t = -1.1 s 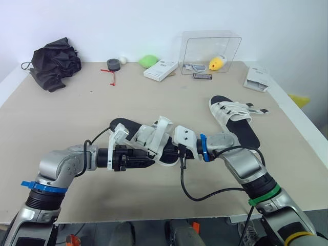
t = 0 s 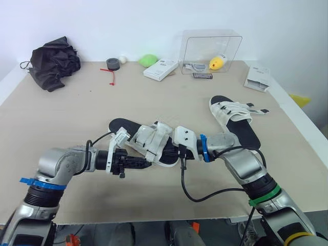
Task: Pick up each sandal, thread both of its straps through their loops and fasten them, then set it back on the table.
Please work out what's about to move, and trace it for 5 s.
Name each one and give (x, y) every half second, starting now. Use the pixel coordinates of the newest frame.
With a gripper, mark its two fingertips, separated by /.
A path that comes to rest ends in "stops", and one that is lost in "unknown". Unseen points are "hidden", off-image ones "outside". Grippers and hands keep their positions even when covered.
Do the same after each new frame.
white sandal with black insole: (145, 142) (141, 145) (133, 153) (129, 152) (128, 154) (129, 156) (135, 155) (135, 154) (148, 150) (146, 141) (117, 129)
left gripper: (152, 162)/(152, 165) (150, 182)/(150, 185) (165, 134)/(165, 136) (152, 128)/(152, 129) (148, 112)/(148, 113) (147, 96)/(147, 98) (117, 137)/(126, 149) (128, 159)/(134, 174) (144, 152)/(153, 167) (137, 137)/(151, 149) (112, 124)/(130, 130)
right gripper: (162, 151)/(162, 154) (162, 152)/(162, 154) (162, 151)/(162, 154) (161, 153)/(161, 155) (161, 154)/(161, 156) (167, 150)/(167, 153) (197, 134)/(197, 136) (198, 137)/(198, 140) (184, 152)/(184, 155) (183, 151)/(183, 154) (180, 149)/(180, 151)

